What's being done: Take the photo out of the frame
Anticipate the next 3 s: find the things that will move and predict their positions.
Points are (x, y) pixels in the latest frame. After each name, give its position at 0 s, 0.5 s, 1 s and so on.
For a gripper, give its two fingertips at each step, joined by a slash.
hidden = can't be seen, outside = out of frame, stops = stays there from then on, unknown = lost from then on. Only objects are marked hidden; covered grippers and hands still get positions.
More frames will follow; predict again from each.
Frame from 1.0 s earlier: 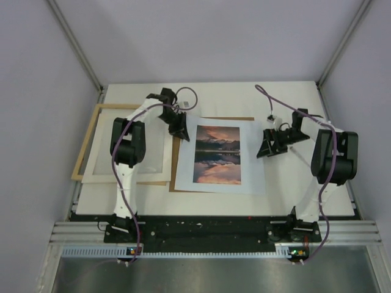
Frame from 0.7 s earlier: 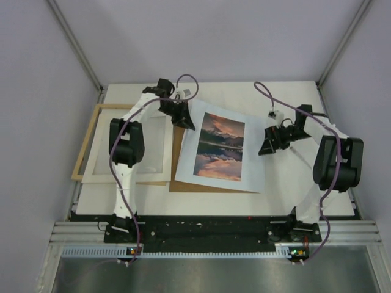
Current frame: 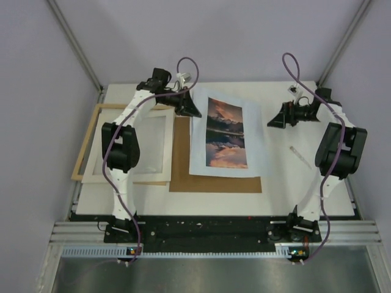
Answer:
mountain sunset photo with white border: (228, 134) (239, 141) (250, 148) stops
robot's left gripper: (201, 116)/(201, 116) (211, 112)/(211, 112) (216, 132)/(216, 132) (204, 132)/(211, 128) (165, 102)/(182, 102) (102, 112)/(129, 111) (83, 121)/(110, 116)
robot's right gripper: (267, 125)/(275, 121) (268, 127)/(276, 123) (273, 130)/(285, 127) (276, 131)/(290, 127) (291, 121)/(312, 115) (317, 113)/(349, 112) (320, 117)/(353, 118)

